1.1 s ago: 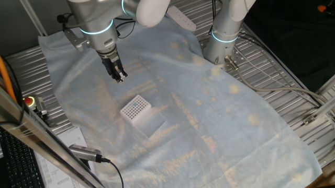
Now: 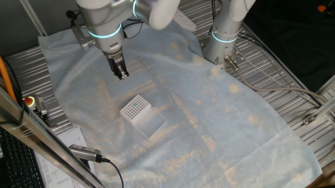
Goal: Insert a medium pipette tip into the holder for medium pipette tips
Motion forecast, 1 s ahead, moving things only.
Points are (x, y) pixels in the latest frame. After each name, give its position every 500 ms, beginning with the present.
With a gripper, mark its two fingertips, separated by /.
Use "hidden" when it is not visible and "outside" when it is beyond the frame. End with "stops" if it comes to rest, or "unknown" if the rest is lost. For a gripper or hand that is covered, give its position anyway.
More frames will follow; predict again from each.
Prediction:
gripper: (122, 77)/(122, 77) (120, 71)/(120, 71) (120, 70)/(120, 70)

